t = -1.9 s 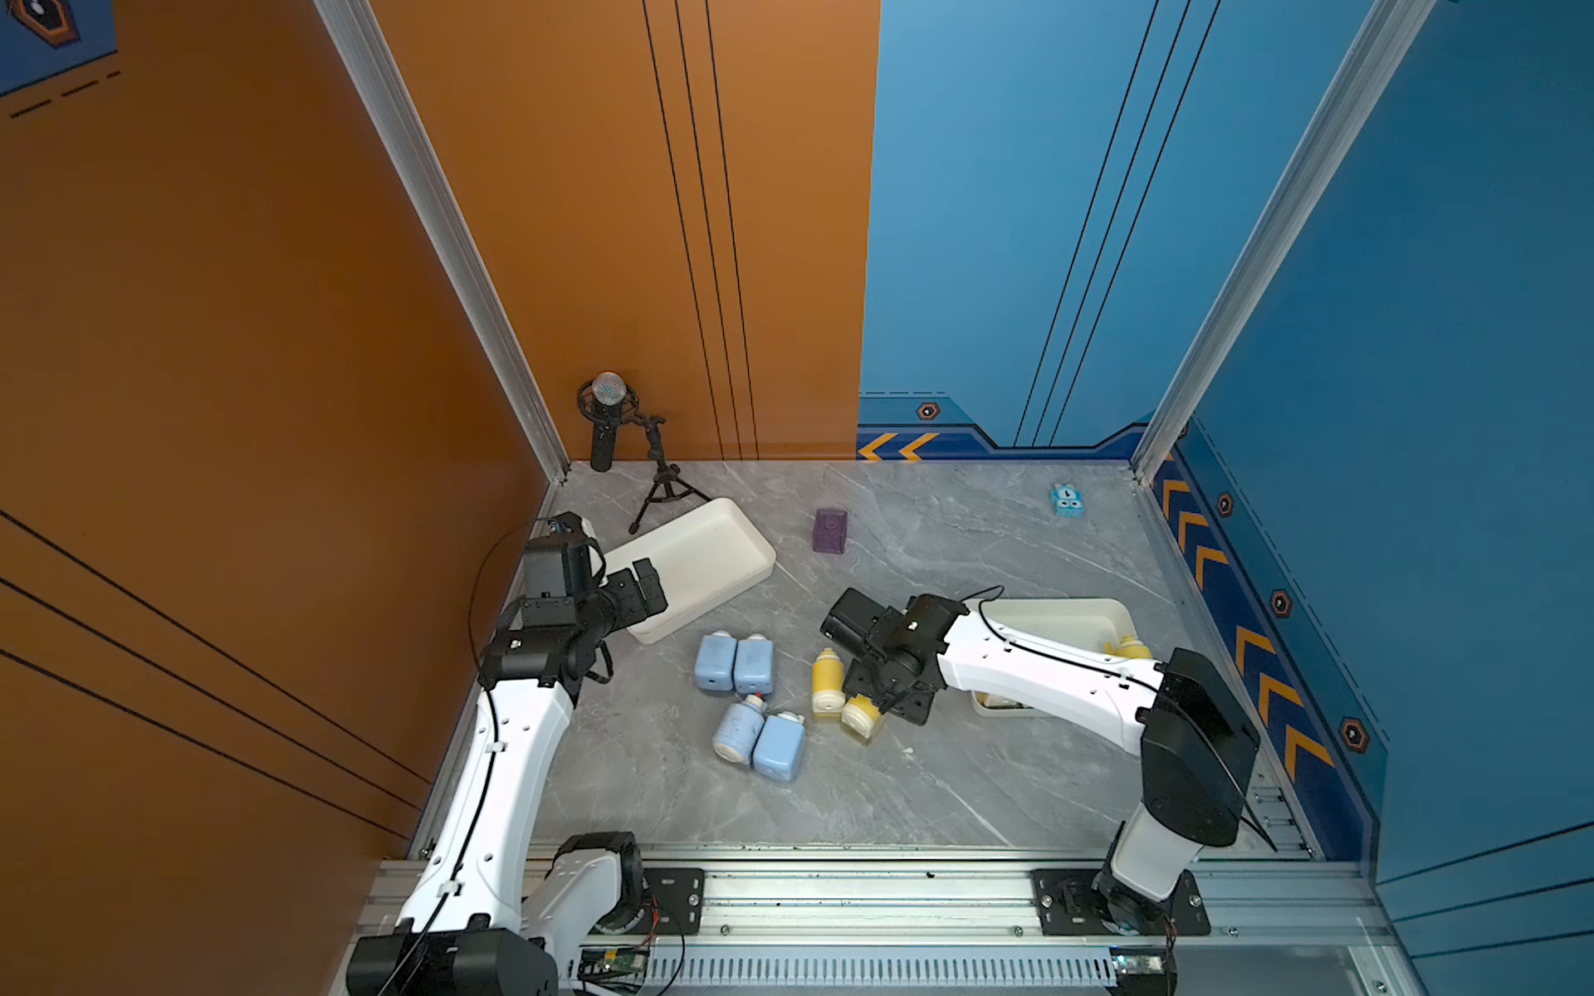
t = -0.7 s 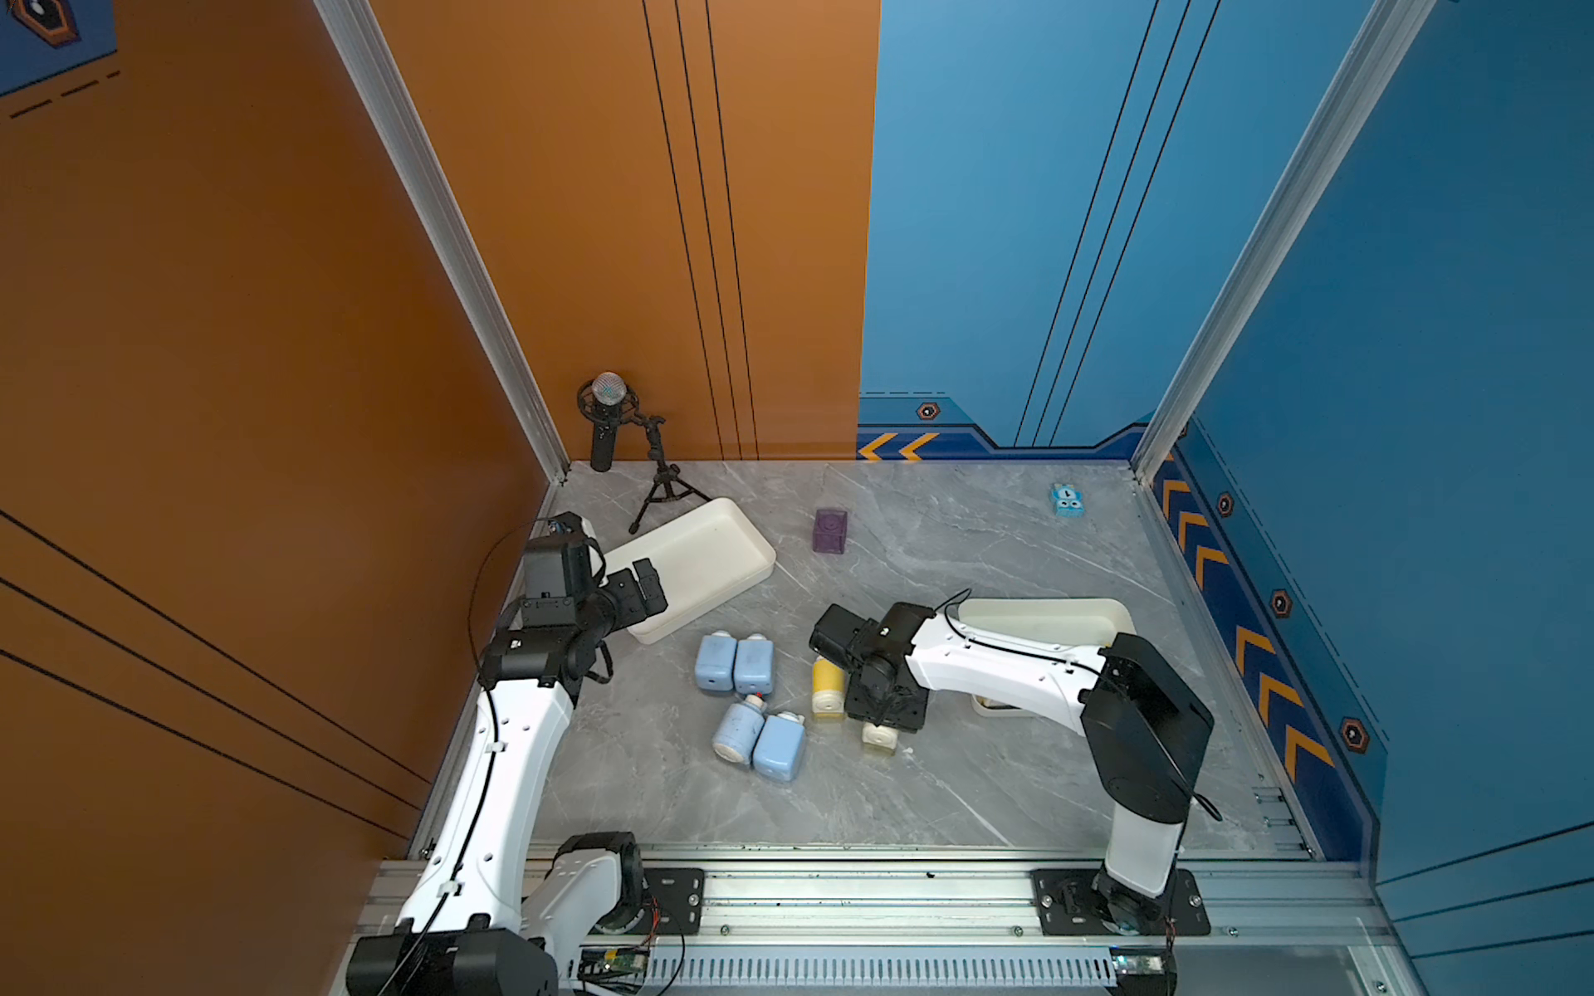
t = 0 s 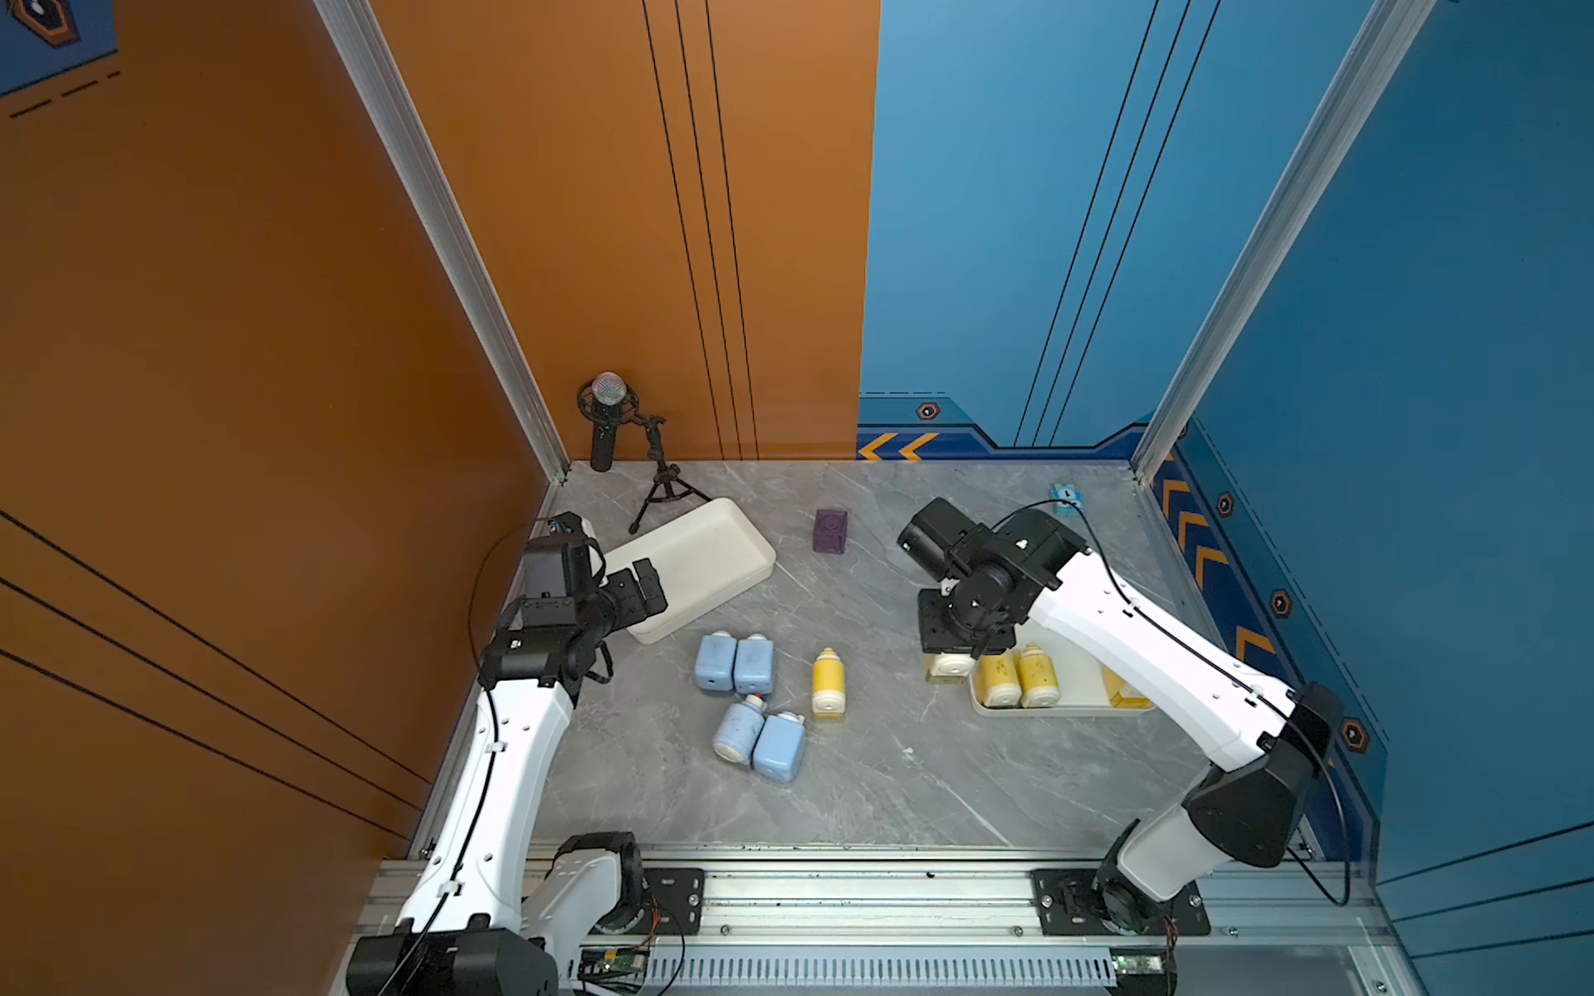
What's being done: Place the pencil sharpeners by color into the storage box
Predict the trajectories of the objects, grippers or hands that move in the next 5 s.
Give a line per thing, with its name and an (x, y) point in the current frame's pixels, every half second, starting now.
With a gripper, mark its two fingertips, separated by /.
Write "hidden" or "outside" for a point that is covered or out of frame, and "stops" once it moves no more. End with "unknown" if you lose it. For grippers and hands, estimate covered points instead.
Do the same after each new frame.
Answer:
yellow pencil sharpener: (951, 652) (1067, 633) (1109, 637) (1101, 651) (1097, 664) stops
robot's right gripper: (930, 642)/(965, 642) (1064, 604)/(1102, 603) (1098, 636)/(1134, 634) (1081, 649)/(1114, 646) (1079, 666)/(1112, 665) stops

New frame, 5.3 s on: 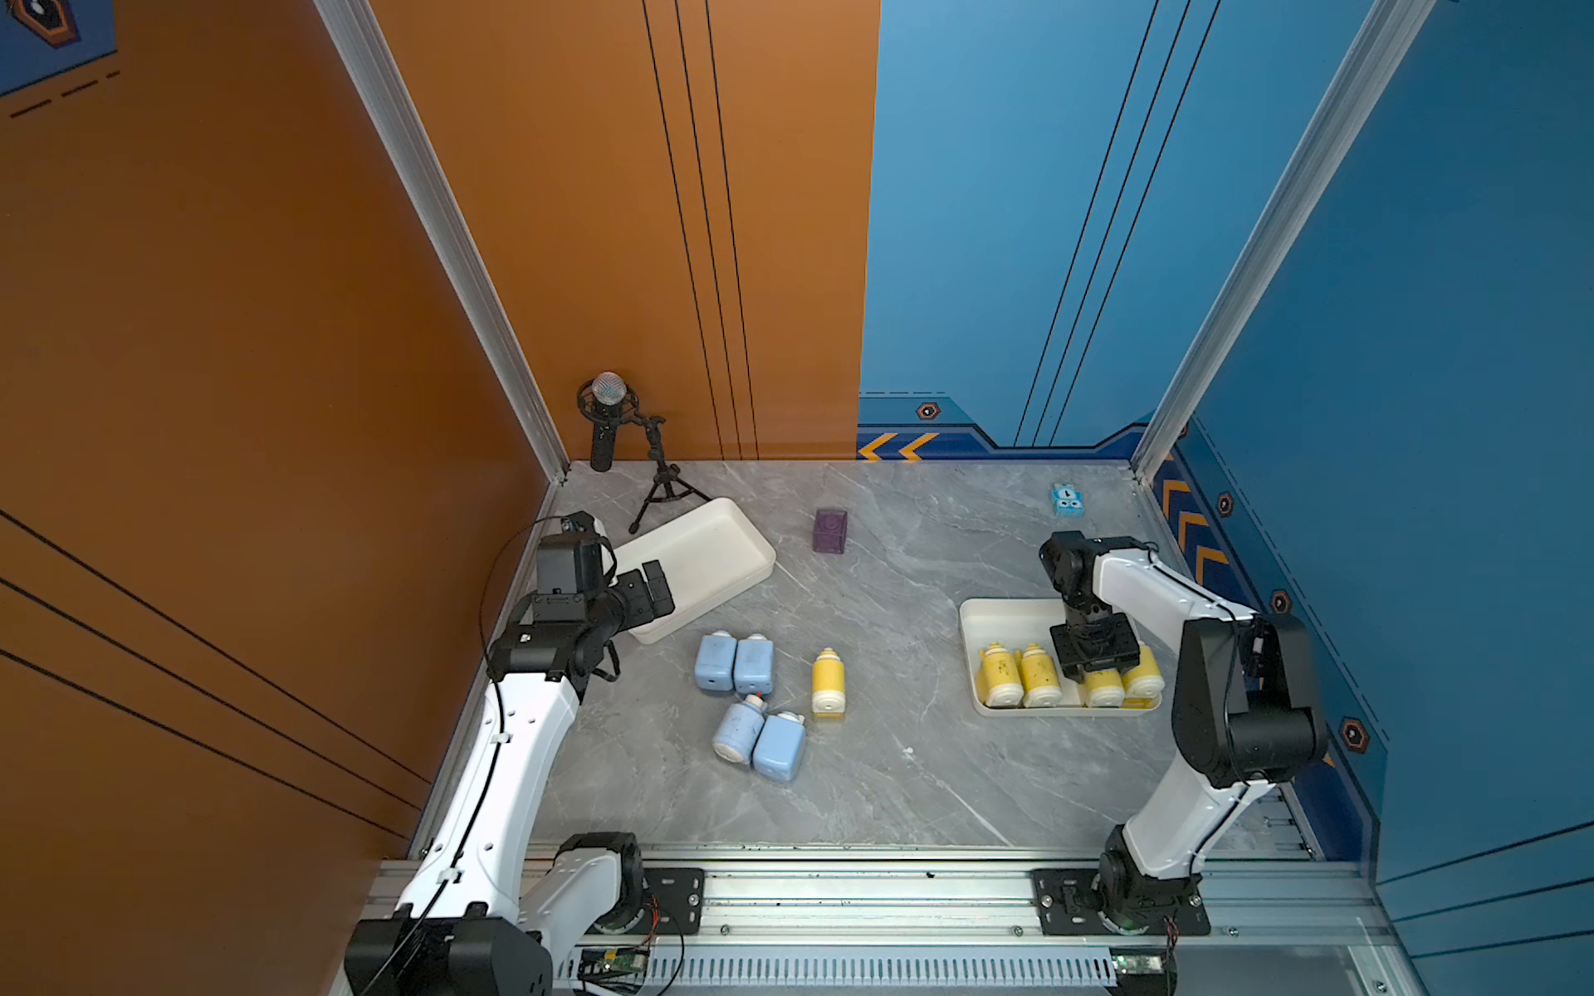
yellow pencil sharpener: (827, 682) (827, 682) (827, 682) (827, 682) (827, 682) (827, 682) (827, 682) (827, 687) (865, 661) (912, 629) (1076, 641)
robot's right gripper: (1081, 680)/(1118, 673) (1082, 678)/(1121, 670) (1087, 647)/(1128, 637) (1040, 622)/(1087, 616) (937, 646)/(983, 645) (837, 658)/(886, 656) (810, 677)/(858, 677) (813, 692)/(842, 691) (817, 687)/(847, 684) (870, 631)/(903, 628) (1066, 641)/(1105, 644)

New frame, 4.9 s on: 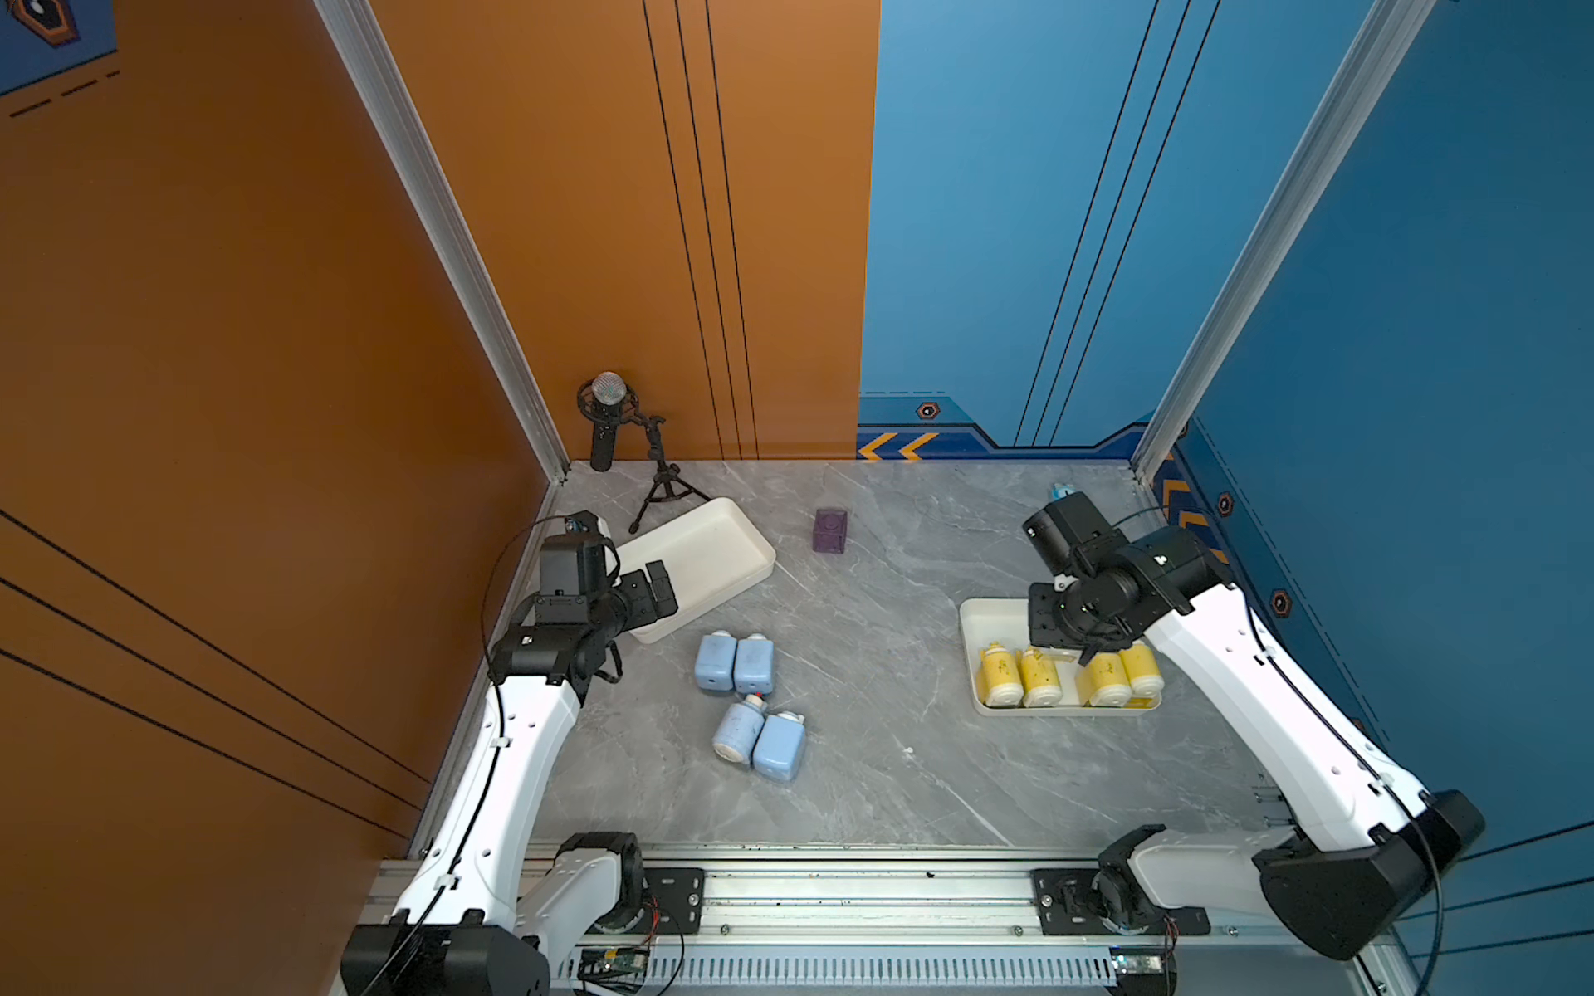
yellow pencil sharpener: (1061, 632) (1119, 667) (1111, 665) (1100, 663) (1090, 664) (1083, 667) (1079, 672) stops
robot's right gripper: (1037, 629)/(1075, 632) (1105, 669)/(1143, 671) (1091, 666)/(1127, 666) (1078, 662)/(1112, 661) (1068, 664)/(1101, 664) (1061, 672)/(1093, 672) (1057, 676)/(1088, 676) stops

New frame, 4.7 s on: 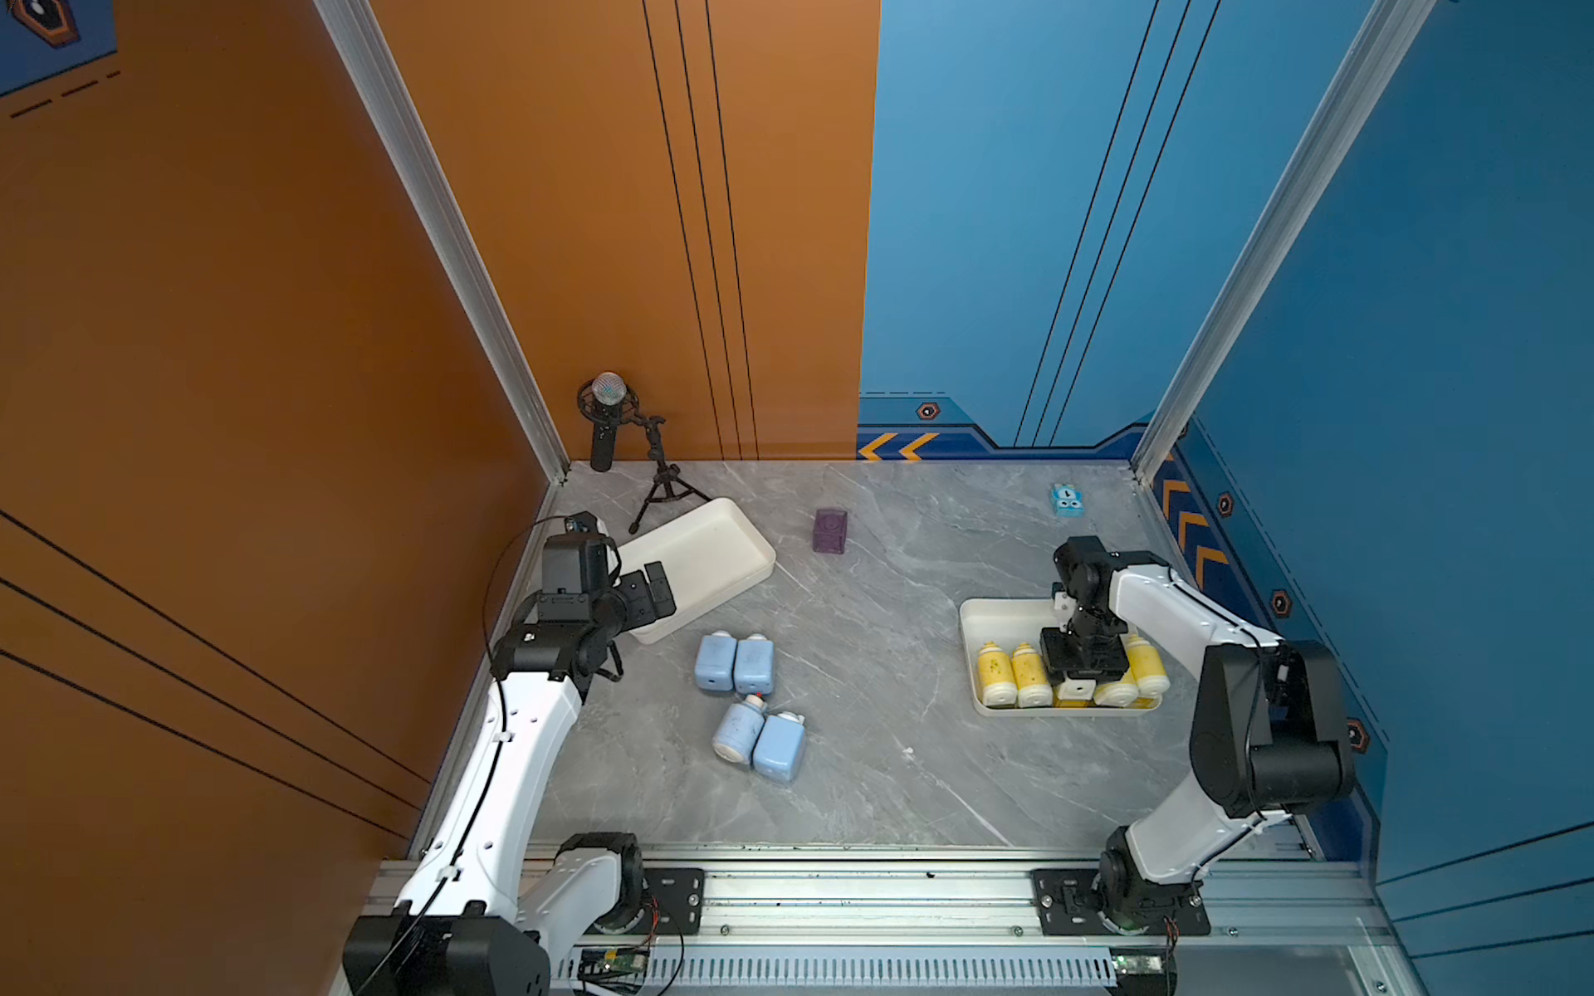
robot's left gripper: (599, 599)/(664, 579) (599, 599)/(664, 579) (599, 599)/(664, 579) (599, 599)/(664, 579) (599, 599)/(664, 579) (599, 599)/(664, 579) (599, 599)/(664, 579) (599, 599)/(664, 579) (599, 599)/(664, 580) (643, 588)/(705, 574) (737, 565)/(788, 559)
robot's right gripper: (1052, 683)/(1086, 683) (1052, 683)/(1087, 683) (1053, 682)/(1089, 682) (1055, 682)/(1092, 682) (1060, 677)/(1097, 677) (1063, 671)/(1099, 671) (1082, 659)/(1082, 659) (1083, 668)/(1083, 668) (1086, 668)/(1086, 668) (1081, 638)/(1092, 639) (1075, 639)/(1090, 642)

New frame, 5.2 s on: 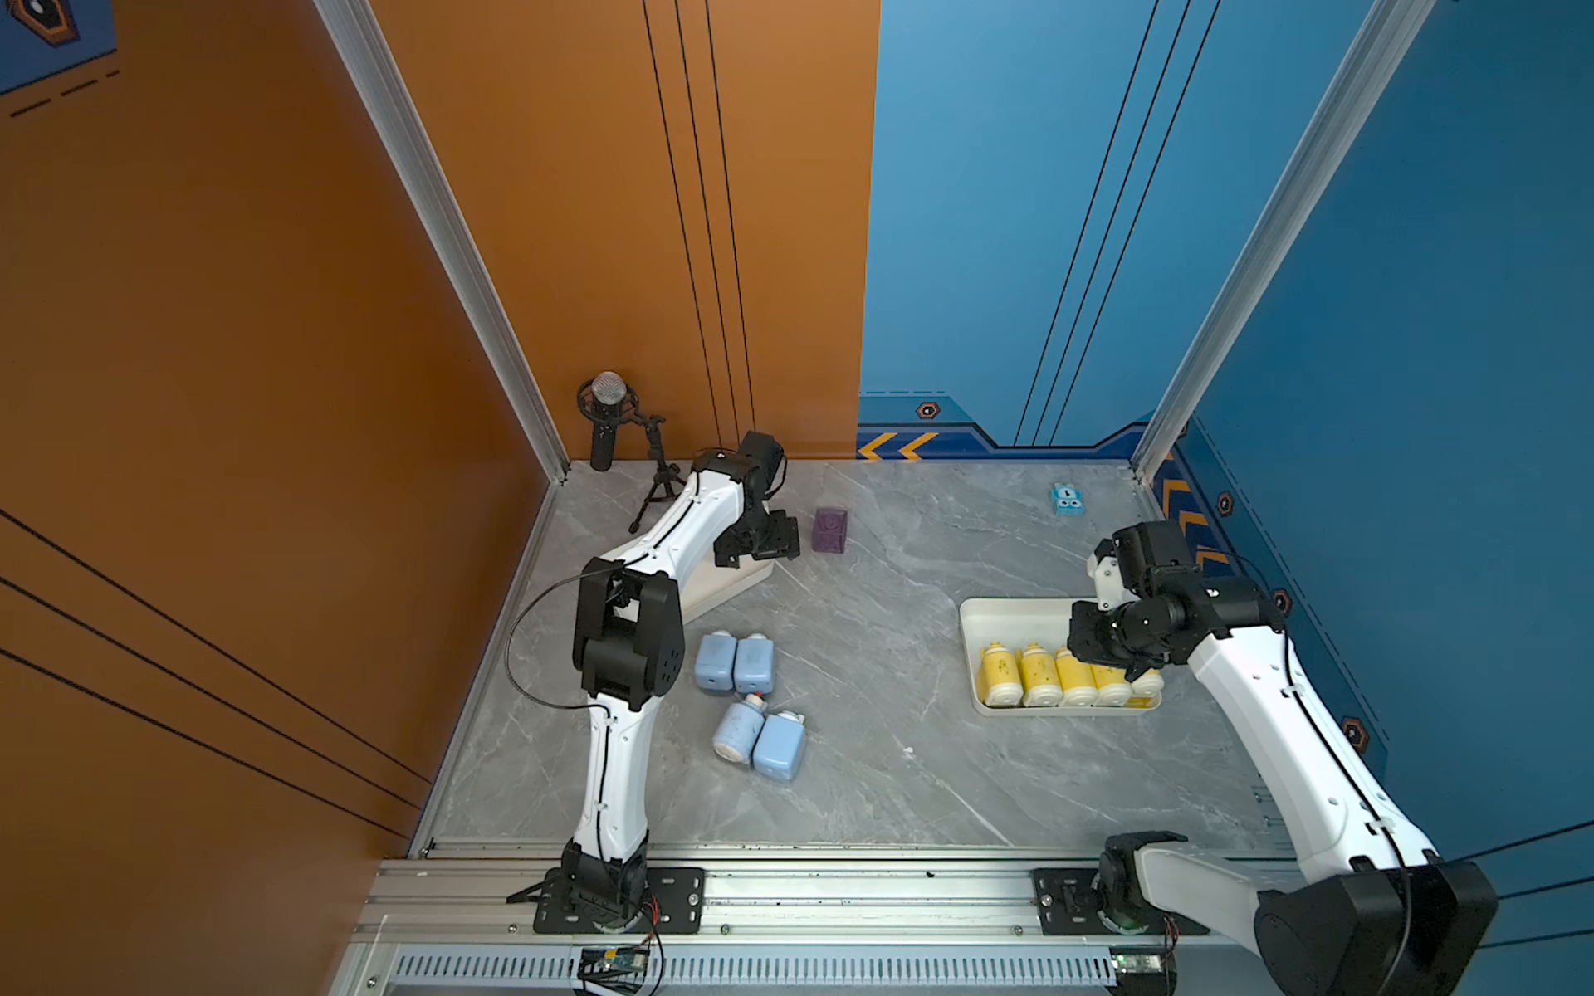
white storage tray: (690, 568) (688, 570) (686, 571) (690, 575) (717, 586) (736, 595) stops
robot's left gripper: (742, 564)/(791, 556) (755, 552)/(790, 546) (762, 562)/(778, 559) (777, 586)/(782, 586) (810, 609)/(813, 609) (825, 623)/(828, 624) (822, 624)/(834, 626) (811, 607)/(835, 609) (755, 635)/(798, 638) (734, 665)/(780, 667) (742, 671)/(784, 672)

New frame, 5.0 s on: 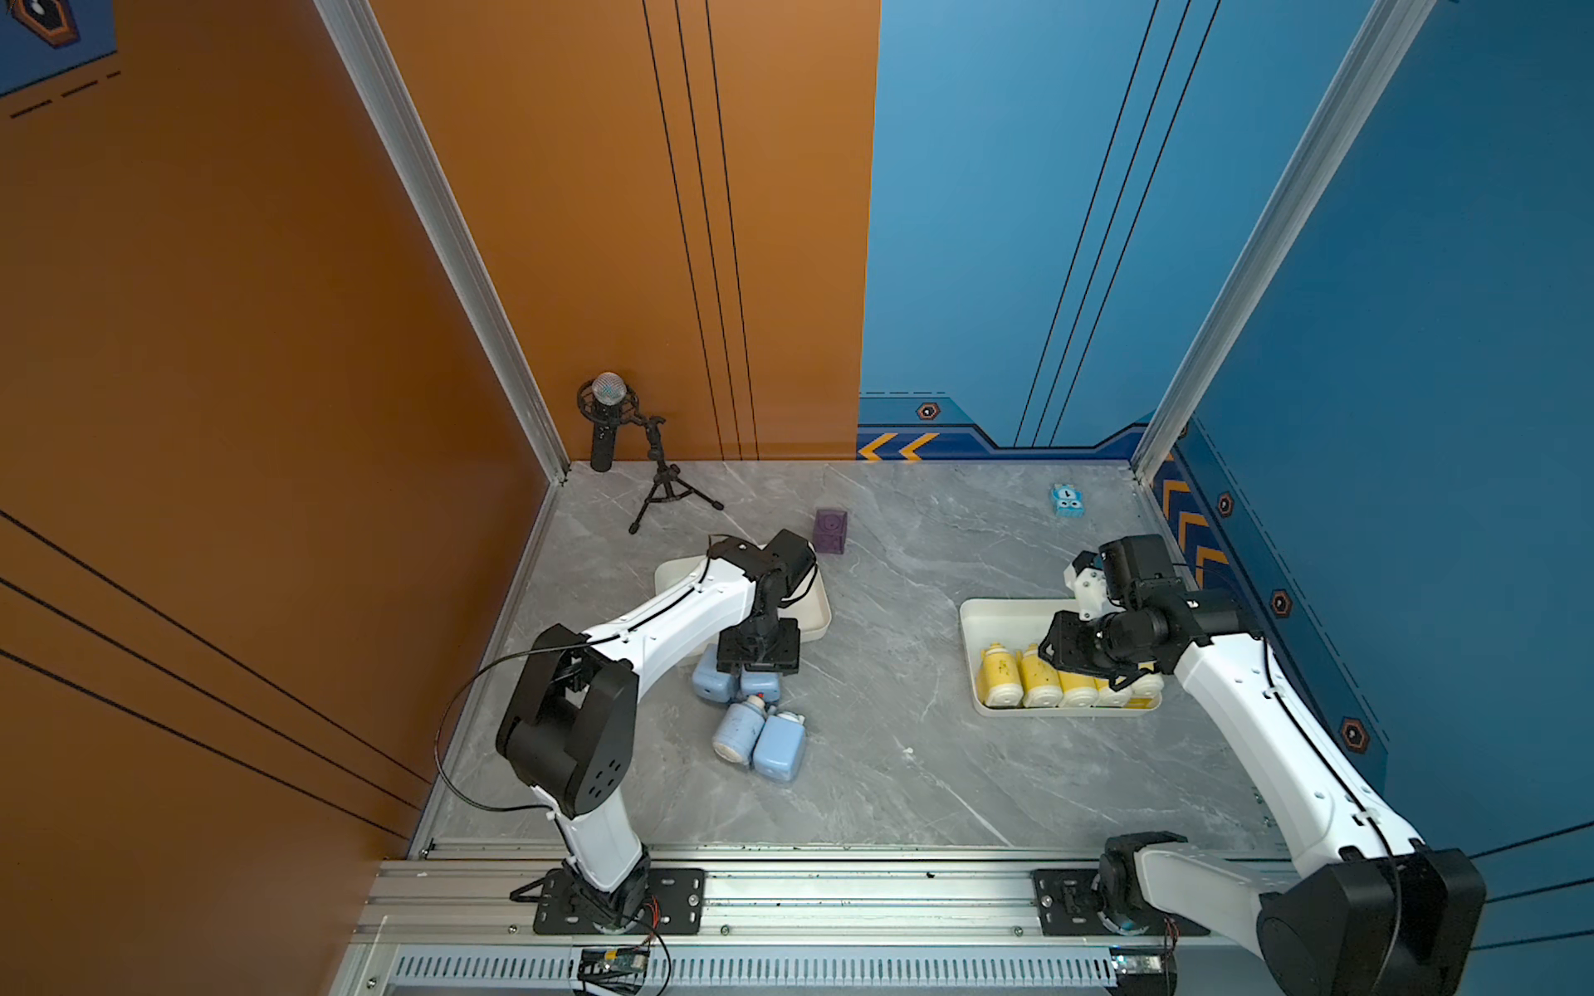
blue pencil sharpener: (760, 672) (763, 672) (768, 672) (774, 660) (739, 621) (693, 595) (683, 605) (680, 615) stops
robot's left gripper: (742, 671)/(784, 672) (747, 672)/(784, 672) (751, 680)/(786, 680) (765, 669)/(802, 666) (728, 630)/(764, 621) (676, 593)/(711, 581) (667, 607)/(701, 599) (667, 619)/(701, 612) (668, 630)/(702, 623) stops

